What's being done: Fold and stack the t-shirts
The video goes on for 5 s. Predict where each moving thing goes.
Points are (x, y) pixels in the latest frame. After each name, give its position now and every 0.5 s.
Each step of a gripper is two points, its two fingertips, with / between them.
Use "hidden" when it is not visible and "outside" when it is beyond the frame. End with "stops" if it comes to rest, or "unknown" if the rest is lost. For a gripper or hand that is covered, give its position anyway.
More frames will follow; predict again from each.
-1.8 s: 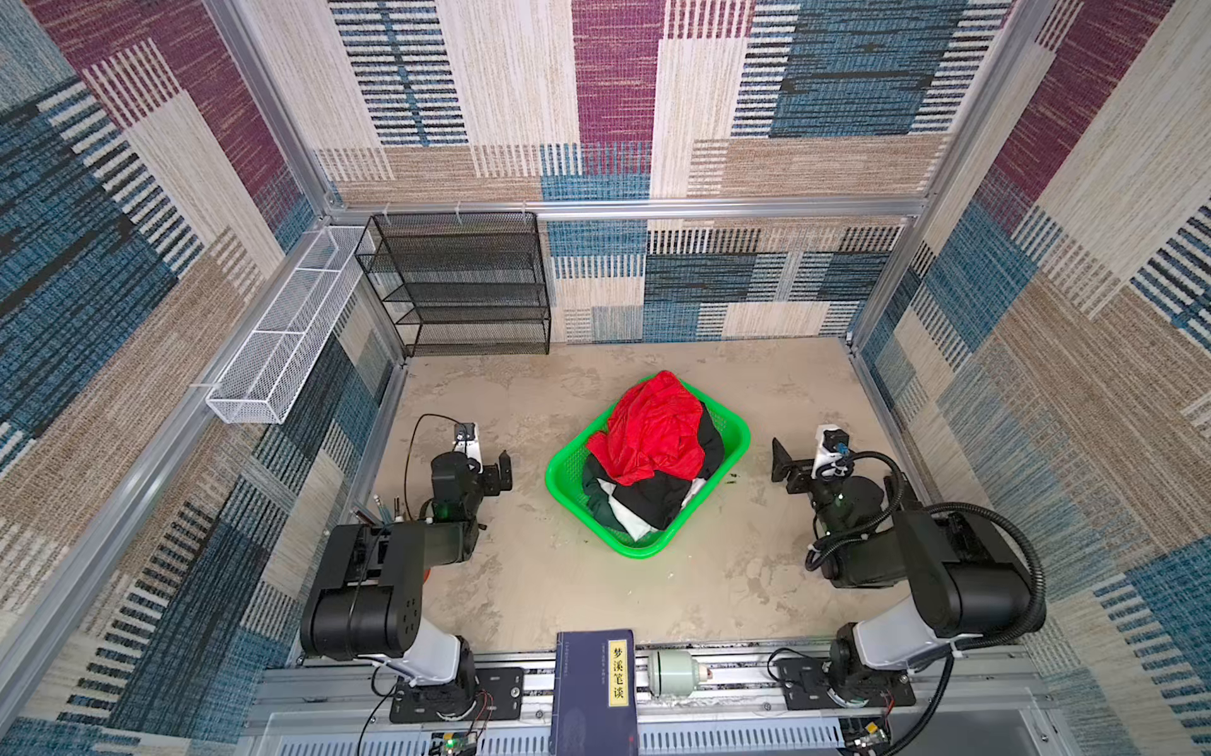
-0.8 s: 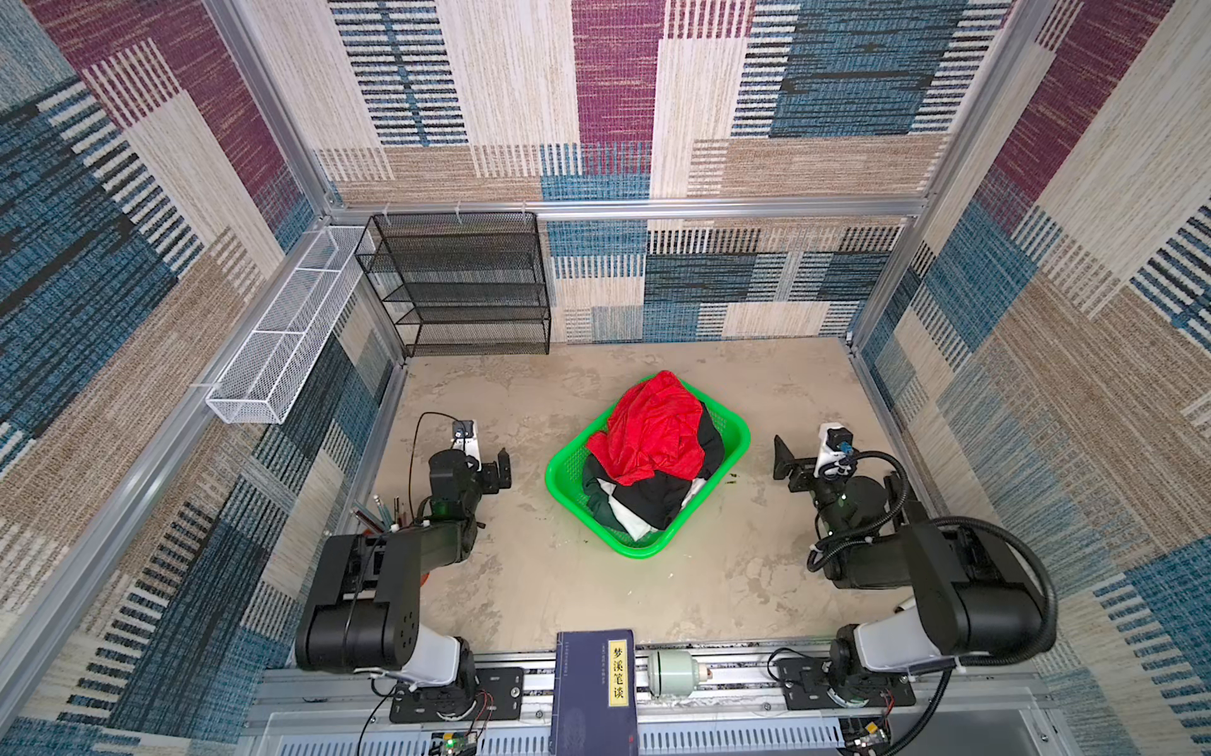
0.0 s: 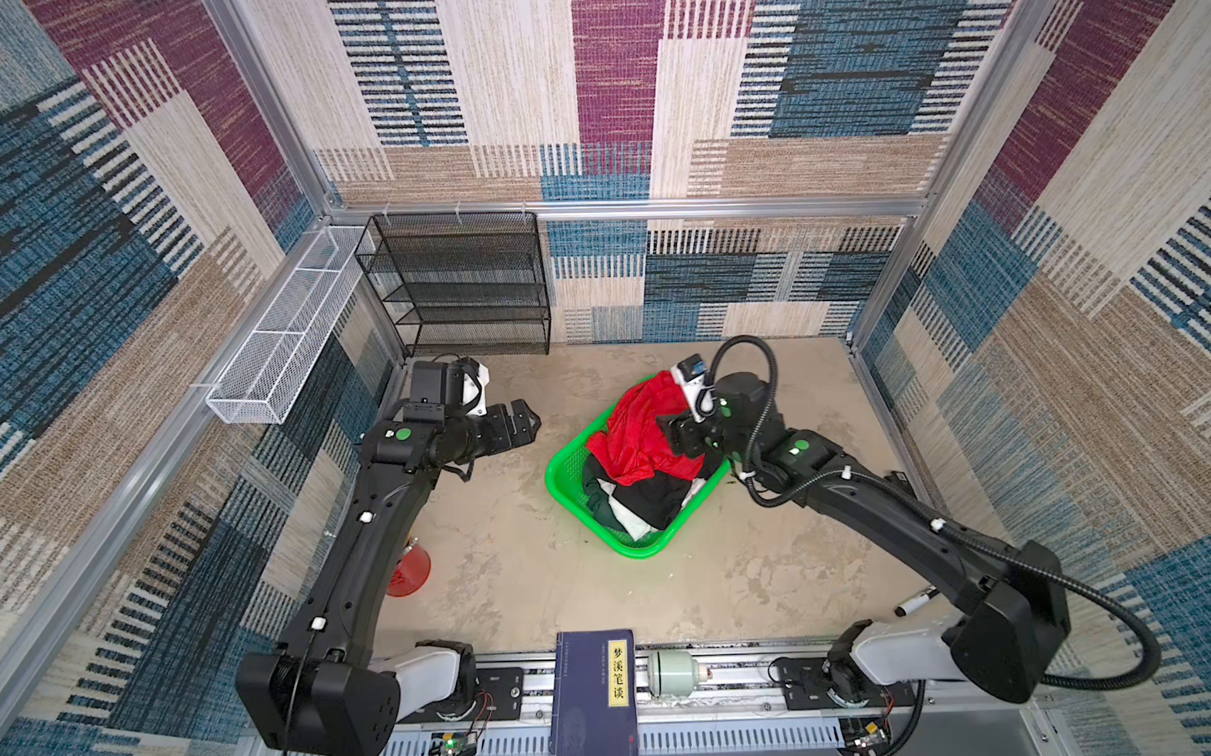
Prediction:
red t-shirt: (649, 431) (664, 421) (680, 412) (722, 388) (806, 342) (826, 333) (816, 342) (811, 338) (791, 327) (767, 315) (714, 347)
green plastic basket: (647, 467) (661, 457) (675, 448) (715, 421) (796, 366) (812, 355) stops
left gripper: (541, 421)/(522, 399) (536, 440)/(514, 415) (531, 458)/(505, 431) (548, 450)/(520, 421) (599, 404)/(572, 374) (635, 362)/(609, 333) (644, 359)/(618, 330) (642, 370)/(617, 341) (629, 371)/(602, 346) (614, 369)/(584, 348) (593, 398)/(566, 376)
right gripper: (657, 420)/(677, 448) (638, 446)/(656, 460) (619, 472)/(634, 473) (636, 456)/(648, 450) (707, 378)/(717, 374) (716, 345)/(732, 339) (776, 314)/(797, 327) (809, 325)/(820, 330) (784, 304)/(790, 307) (747, 272)/(752, 277) (700, 280)/(707, 290)

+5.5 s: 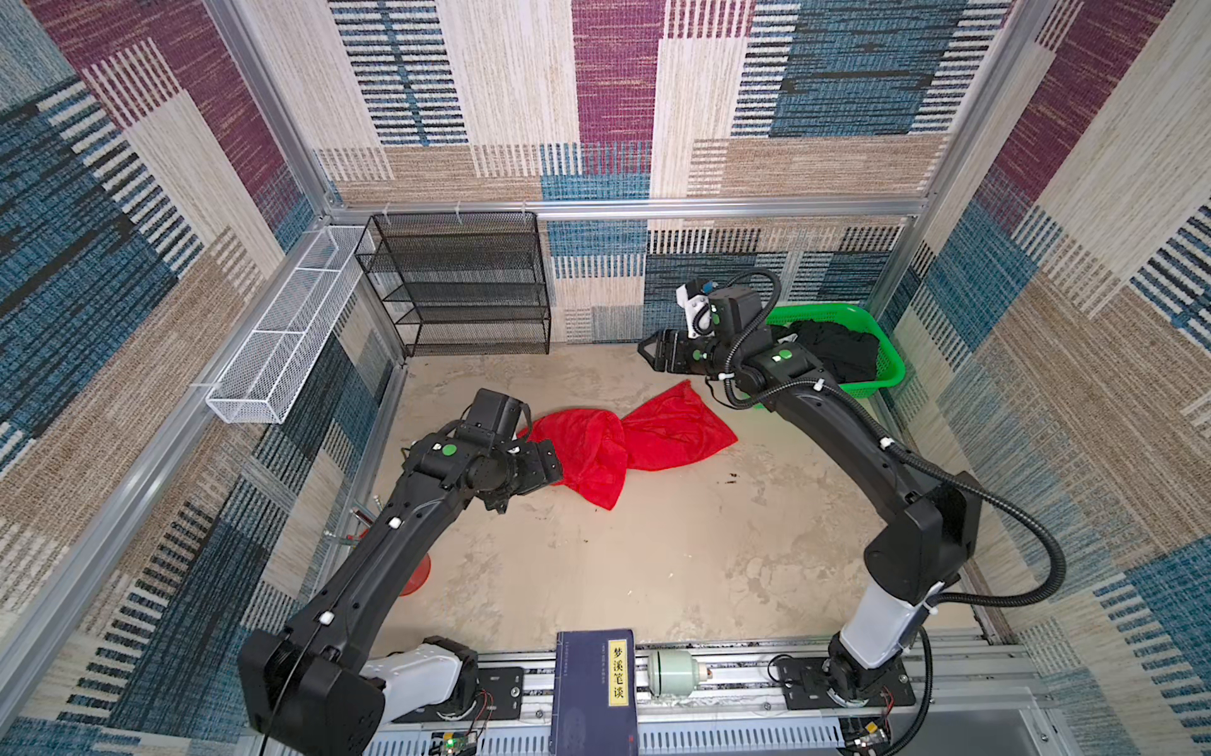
red t-shirt: (617, 444) (617, 444) (617, 444) (617, 444) (617, 444) (617, 444) (619, 445) (627, 451) (633, 468) (627, 477) (623, 455)
left gripper: (560, 472)/(549, 442) (602, 472)/(596, 438) (601, 463)/(595, 433) (600, 454)/(595, 428) (598, 446)/(592, 425) (591, 443)/(587, 430) (576, 440)/(574, 435) (535, 438)/(532, 434) (505, 444)/(501, 440) (517, 457)/(500, 461) (524, 469)/(488, 488)
right gripper: (638, 348)/(655, 369) (713, 427)/(725, 440) (703, 411)/(713, 424) (693, 395)/(700, 408) (685, 382)/(691, 395) (685, 388)/(690, 397) (693, 389)/(696, 394) (730, 366)/(734, 372) (756, 352)/(760, 357) (725, 341)/(731, 352) (699, 332)/(708, 350)

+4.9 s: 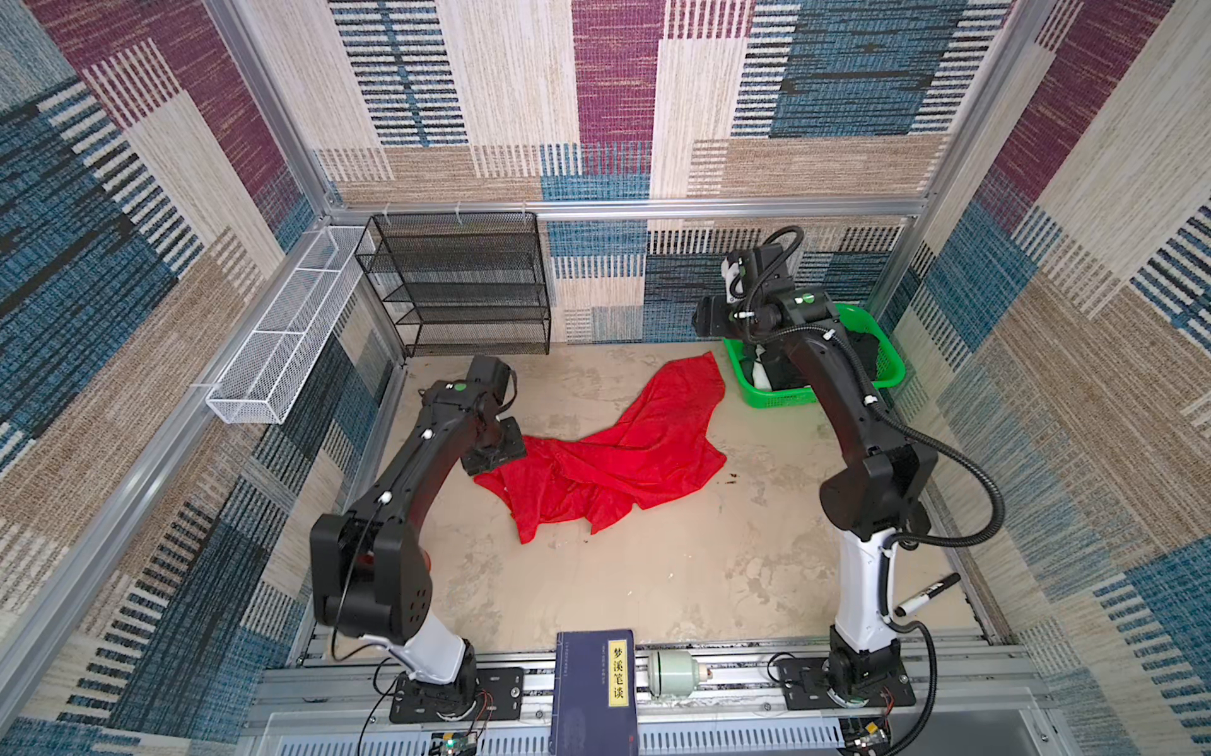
left gripper: (522, 454)/(488, 469) (530, 533)/(488, 563) (534, 539)/(494, 565) (535, 530)/(499, 556) (536, 522)/(504, 547) (537, 514)/(509, 539) (522, 505)/(517, 508) (509, 494)/(504, 498) (500, 486)/(494, 490) (495, 483)/(489, 487) (490, 480)/(484, 484)
right gripper: (694, 318)/(704, 335) (715, 391)/(725, 410) (717, 438)/(732, 457) (720, 445)/(737, 463) (723, 451)/(741, 469) (727, 457)/(745, 474) (725, 465)/(742, 480) (721, 457)/(731, 467) (717, 442)/(723, 450) (714, 419)/(718, 425) (710, 395)/(713, 401)

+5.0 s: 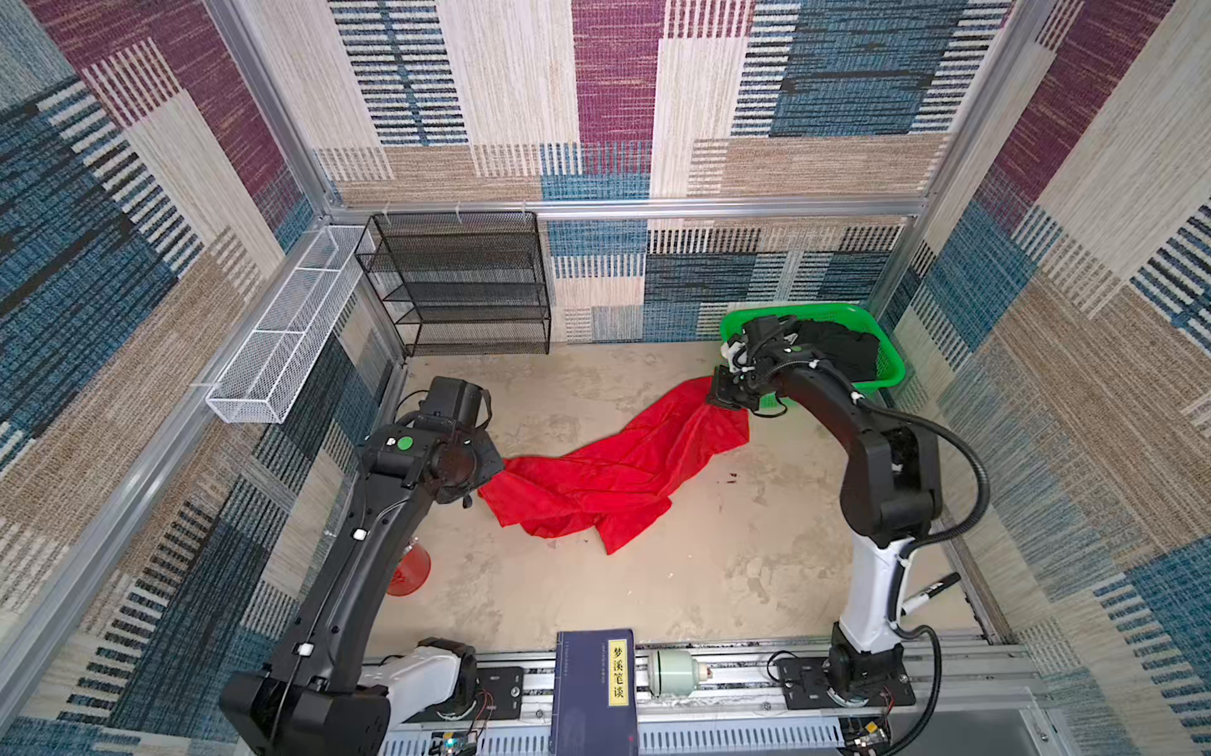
red t-shirt: (623, 467) (623, 469) (623, 469) (623, 469) (623, 469) (623, 465) (616, 440) (613, 412) (668, 404) (674, 427) (629, 437)
left gripper: (490, 480)/(484, 484) (491, 480)/(485, 484) (492, 480)/(486, 484) (492, 481)/(486, 485) (492, 482)/(486, 486) (495, 465)/(490, 469) (476, 404)/(472, 408) (413, 341)/(408, 343) (343, 321)/(336, 322) (288, 313)/(279, 313) (291, 281)/(283, 281)
right gripper: (710, 395)/(713, 401) (699, 406)/(719, 414) (709, 429)/(728, 436) (709, 426)/(724, 432) (712, 423)/(720, 428) (715, 393)/(720, 397) (738, 305)/(742, 310) (800, 229)/(803, 235) (932, 180)/(939, 181) (1037, 179)/(1047, 177) (932, 190)/(939, 188)

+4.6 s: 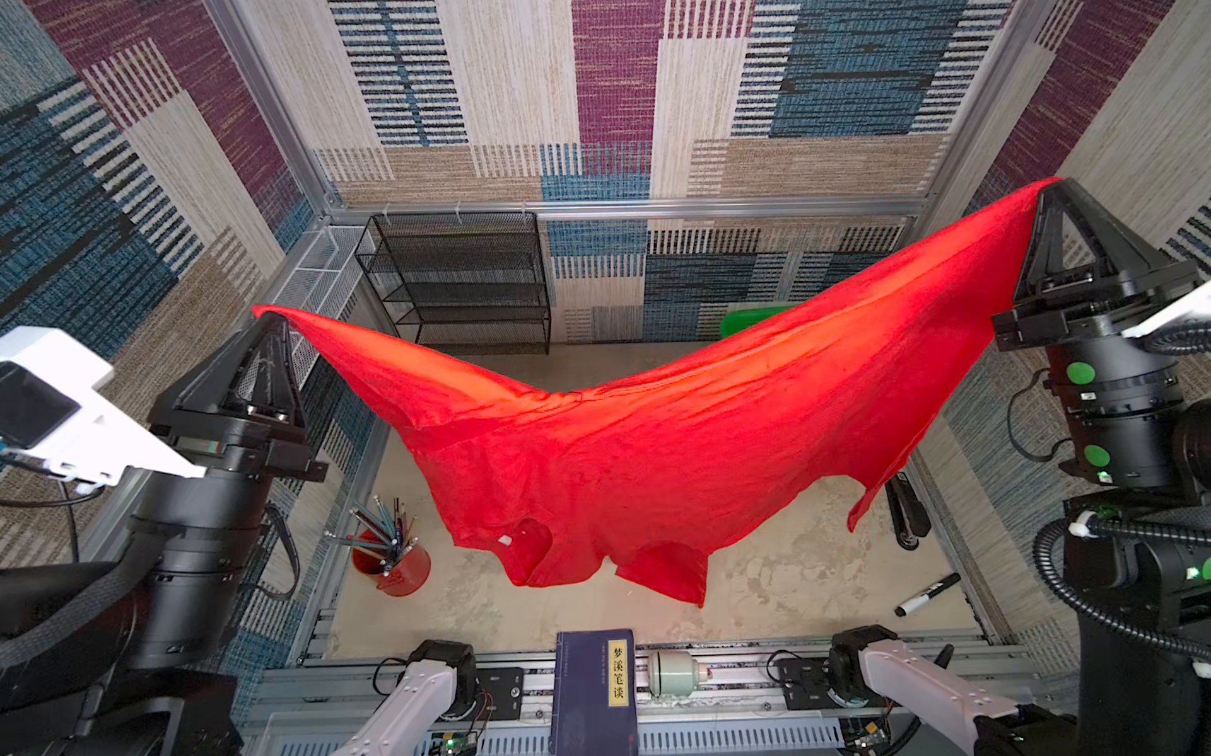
red t-shirt: (672, 433) (618, 438) (621, 495) (623, 497) (621, 505) stops
left gripper: (278, 312)/(269, 312) (294, 273)/(286, 273) (435, 378)/(430, 378) (475, 397)/(469, 397) (488, 424)/(474, 434) (501, 446)/(476, 468) (514, 457)/(475, 492) (518, 455)/(488, 481) (517, 440)/(496, 458) (520, 440)/(493, 463) (521, 448)/(493, 473)
right gripper: (1056, 181)/(1067, 180) (901, 192)/(907, 190) (759, 333)/(763, 336) (713, 342)/(717, 348) (690, 370)/(697, 380) (681, 378)/(693, 395) (696, 365)/(712, 394) (704, 378)/(721, 408) (698, 375)/(715, 403) (690, 370)/(707, 397) (685, 369)/(702, 395)

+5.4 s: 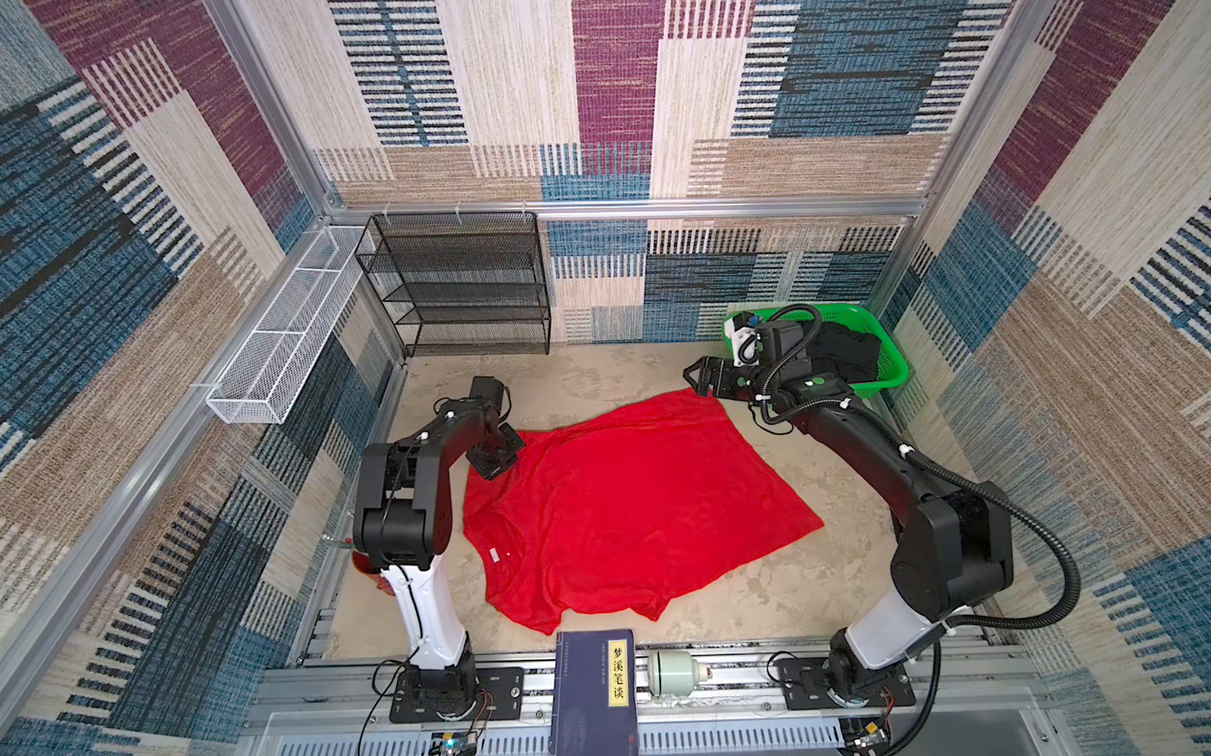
red t-shirt: (621, 510) (620, 508) (619, 503) (619, 502) (619, 501) (616, 491) (612, 472) (611, 471) (611, 471) (619, 465) (628, 459)
left gripper: (518, 448)/(498, 471) (514, 428)/(502, 439) (511, 390)/(503, 396) (519, 416)/(506, 428) (528, 447)/(509, 465) (530, 454)/(508, 474) (526, 441)/(502, 460) (528, 541)/(489, 569) (526, 545)/(492, 573) (542, 496)/(517, 516) (558, 445)/(544, 456)
right gripper: (683, 370)/(700, 395) (677, 373)/(694, 395) (672, 371)/(685, 388) (663, 373)/(674, 386) (653, 375)/(662, 384) (660, 391)/(668, 399) (682, 418)/(689, 427) (703, 487)/(714, 498) stops

